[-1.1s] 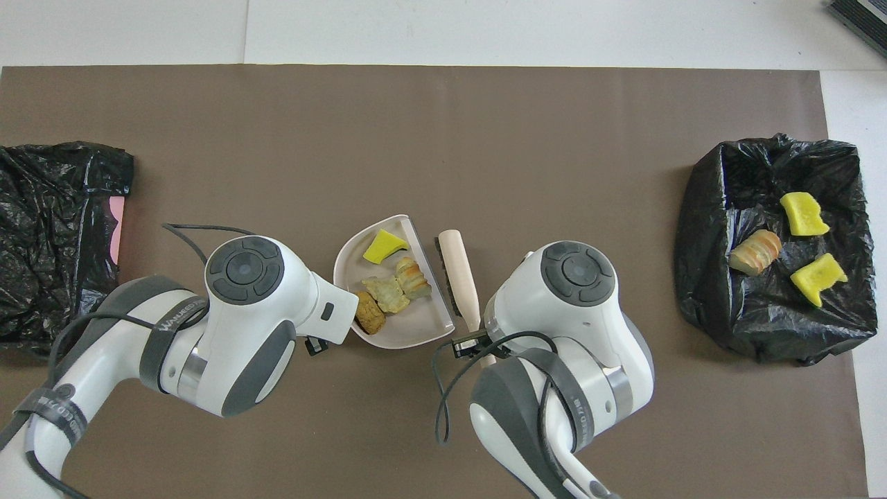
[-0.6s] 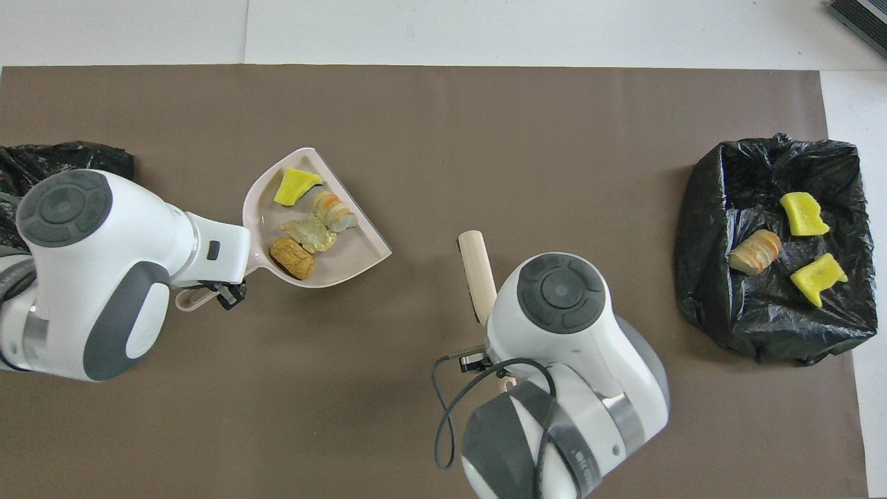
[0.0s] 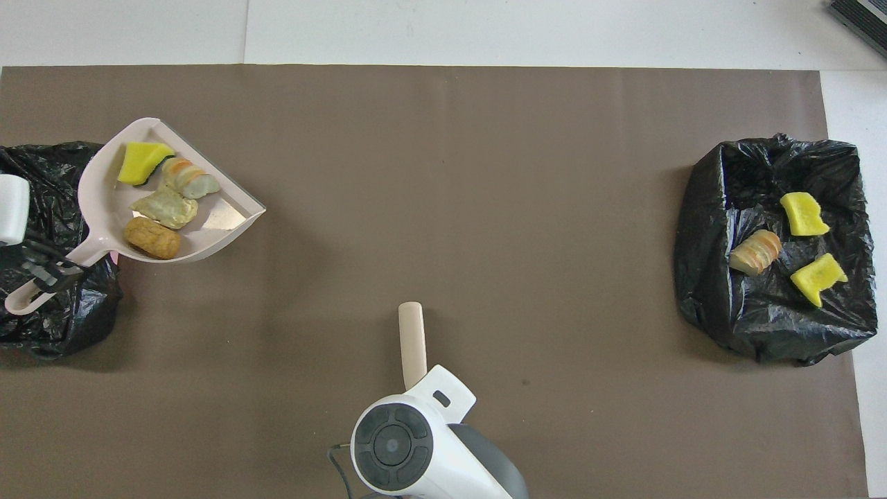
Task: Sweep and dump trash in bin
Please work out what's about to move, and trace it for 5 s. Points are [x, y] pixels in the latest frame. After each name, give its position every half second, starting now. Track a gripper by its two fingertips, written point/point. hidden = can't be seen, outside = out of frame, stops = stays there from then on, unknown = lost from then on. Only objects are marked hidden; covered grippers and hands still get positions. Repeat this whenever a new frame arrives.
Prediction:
beige dustpan: [152, 204] [72, 220] [8, 242] [0, 275] [0, 295] hidden hidden [14, 249] [79, 229] [223, 214] [345, 212]
yellow sponge piece: [143, 161] hidden hidden hidden hidden [8, 213] [8, 213] hidden [8, 213] hidden [8, 213]
orange-striped bread roll: [190, 179] [93, 192] [25, 201] [43, 194] [61, 182] [61, 182] [61, 182] [61, 182] hidden hidden [61, 182]
ridged croissant: [166, 208] [76, 224] [8, 236] hidden [57, 231] [57, 231] [57, 231] [57, 231] hidden hidden [57, 231]
brown oval bread piece: [151, 238] [65, 257] [0, 270] hidden [44, 281] [44, 281] [44, 281] hidden [44, 281] hidden [44, 281]
robot's left gripper: [54, 274]/[39, 261] outside outside outside outside outside outside outside [76, 295]/[58, 281] [229, 281]/[210, 272] [334, 279]/[316, 273]
robot's right gripper: [425, 433]/[409, 434] [434, 414]/[401, 415] [487, 346]/[427, 349] [574, 283]/[510, 293] [668, 241]/[600, 250] [783, 214]/[711, 226] [865, 224]/[788, 231] [879, 231]/[800, 237] stops

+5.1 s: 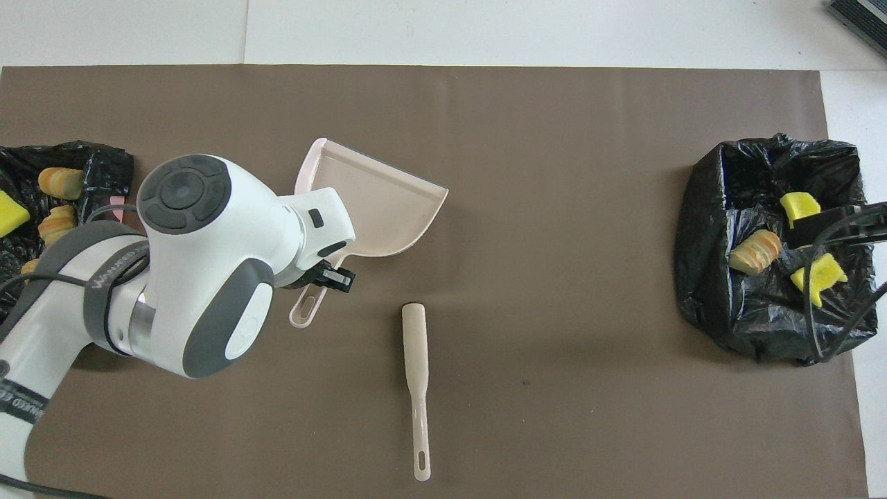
beige dustpan: [366, 212] [391, 199] [411, 198] [419, 204] stops
robot's left gripper: [342, 282]/[325, 275] [390, 257]/[373, 254] [410, 255]/[393, 254] [423, 254]/[394, 254] [398, 234]/[347, 238] [283, 207]/[225, 212] [188, 225]/[123, 224] [119, 224]/[39, 223] [79, 226]/outside [68, 238]/outside [70, 245]/outside

